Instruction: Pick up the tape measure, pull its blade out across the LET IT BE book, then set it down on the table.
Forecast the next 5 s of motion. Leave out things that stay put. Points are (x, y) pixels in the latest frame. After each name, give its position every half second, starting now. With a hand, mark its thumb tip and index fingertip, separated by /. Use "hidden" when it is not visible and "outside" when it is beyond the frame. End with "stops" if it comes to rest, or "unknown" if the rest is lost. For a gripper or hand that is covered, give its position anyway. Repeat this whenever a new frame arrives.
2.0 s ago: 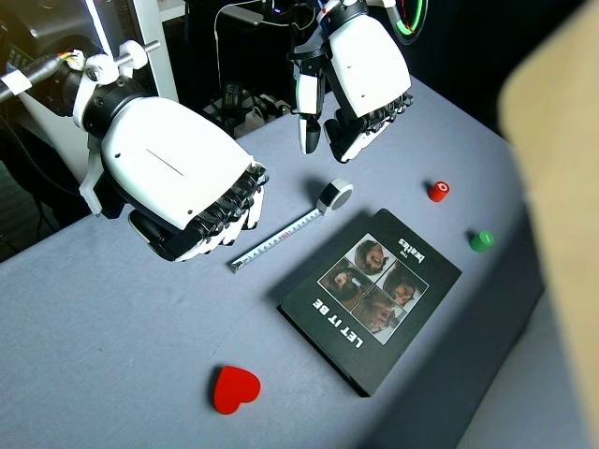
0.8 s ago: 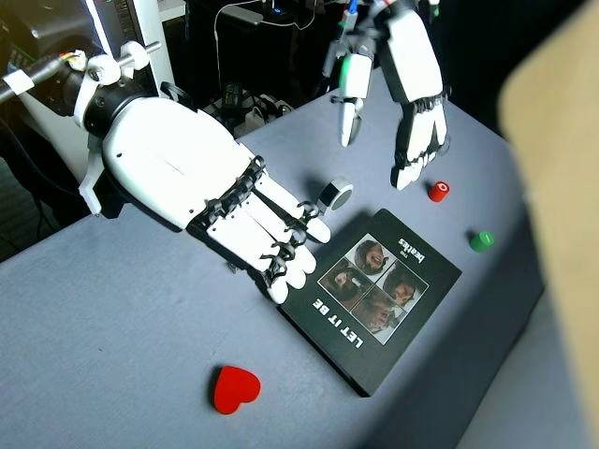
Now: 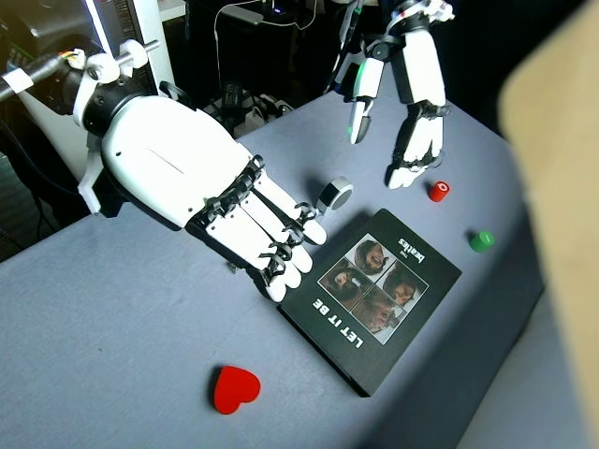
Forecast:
silver tape measure: (334, 195) (334, 195) (334, 195) (334, 195) (334, 195) (334, 195) (334, 195) (333, 195) (331, 193) (330, 192) (352, 189)
left robot hand: (259, 182)/(322, 239) (258, 182)/(322, 239) (258, 182)/(323, 239) (258, 182)/(322, 237) (258, 181)/(322, 236) (258, 181)/(321, 236) (258, 180)/(321, 235) (258, 180)/(320, 236) (264, 177)/(325, 232) (271, 175)/(329, 229) (301, 177)/(357, 228)
right robot hand: (355, 142)/(391, 186) (341, 152)/(373, 191) (333, 163)/(365, 197) (329, 166)/(359, 199) (326, 169)/(353, 202) (324, 174)/(350, 205) (321, 181)/(347, 210) (323, 185)/(350, 217) (320, 185)/(345, 213) (316, 185)/(340, 209) (337, 183)/(361, 207)

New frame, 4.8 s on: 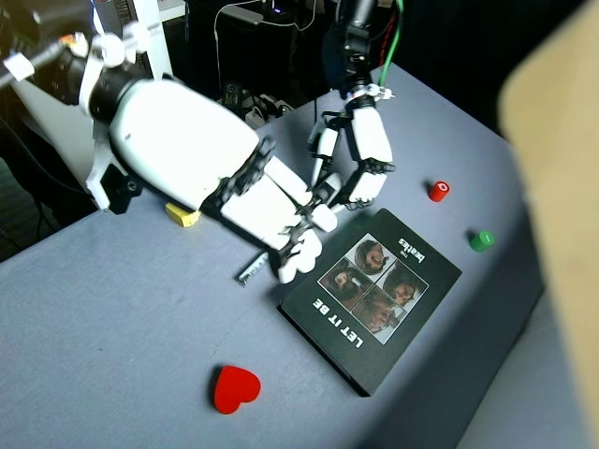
silver tape measure: (328, 191) (388, 185) (443, 180) stops
left robot hand: (274, 173)/(332, 226) (342, 183)/(393, 231) (409, 200)/(451, 244) (416, 234)/(439, 264) (417, 236)/(435, 259) (409, 246)/(426, 266) (399, 257)/(417, 275) (399, 258)/(415, 276) stops
right robot hand: (314, 185)/(337, 207) (372, 180)/(396, 206) (425, 175)/(449, 206) stops

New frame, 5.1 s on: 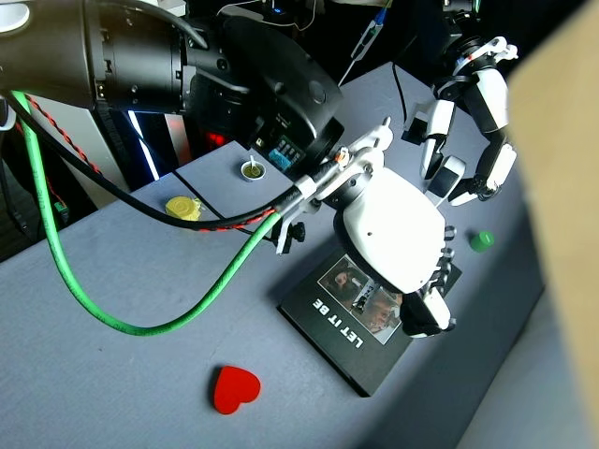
left robot hand: (398, 261)/(413, 279) (396, 262)/(411, 279) (395, 263)/(409, 280) (391, 269)/(399, 280) (389, 273)/(392, 281) (385, 280)/(389, 287) (380, 293)/(384, 301) (375, 307)/(379, 315) (375, 310)/(382, 320) (385, 297)/(399, 311) (390, 288)/(408, 305)

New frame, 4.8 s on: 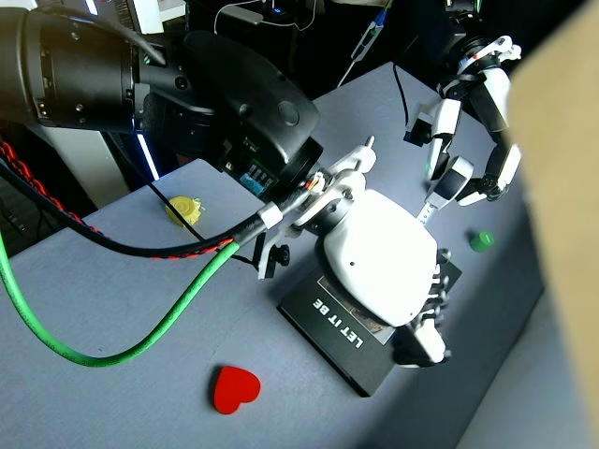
left robot hand: (391, 289)/(409, 306) (389, 287)/(406, 304) (387, 285)/(404, 303) (386, 288)/(400, 303) (383, 292)/(390, 302) (379, 298)/(383, 305) (370, 318)/(374, 325) (355, 357)/(360, 364) (343, 400)/(348, 406) (331, 443)/(337, 447) (327, 446)/(332, 447)

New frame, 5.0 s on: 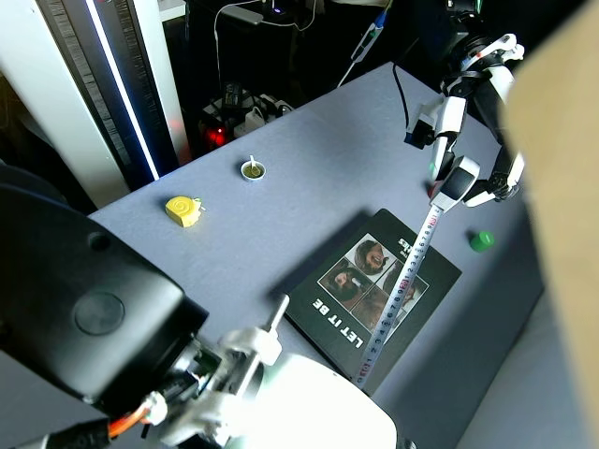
silver tape measure: (457, 182) (452, 183) (447, 184) (444, 185) (442, 186) (444, 188) stops
left robot hand: (327, 446)/(332, 447) (337, 392)/(381, 441) (347, 337)/(430, 434) (351, 268)/(447, 372) (352, 190)/(444, 273) (348, 189)/(436, 267) (344, 189)/(428, 260) (341, 190)/(422, 257) (338, 192)/(417, 257) (335, 194)/(413, 257) (332, 199)/(411, 262)
right robot hand: (434, 180)/(466, 204) (430, 180)/(461, 204) (426, 180)/(456, 205) (425, 181)/(451, 204) stops

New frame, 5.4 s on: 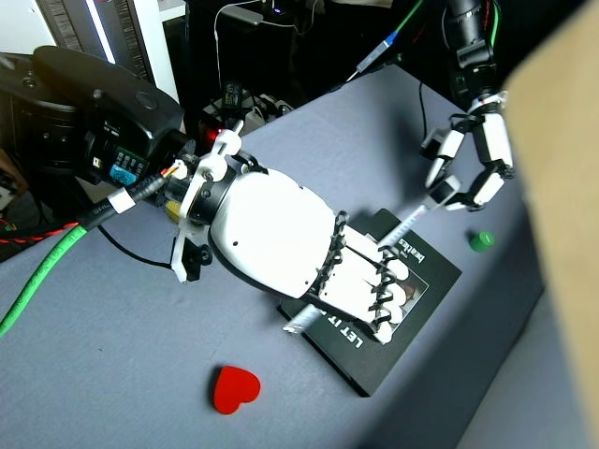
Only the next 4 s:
silver tape measure: (443, 192) (415, 169) (398, 160) (373, 174) (377, 183) (380, 192) (382, 197) stops
left robot hand: (326, 215)/(405, 275) (329, 215)/(411, 279) (328, 206)/(406, 267) (327, 191)/(406, 246) (327, 191)/(406, 246) (327, 191)/(406, 246) (321, 196)/(389, 245) (306, 208)/(345, 243) (292, 220)/(301, 240)
right robot hand: (429, 186)/(447, 207) (400, 160)/(418, 186) (385, 153)/(401, 176) (362, 166)/(377, 190) (377, 163)/(408, 196) (392, 159)/(438, 203) (402, 163)/(453, 206) (405, 181)/(444, 203) (407, 199)/(434, 200)

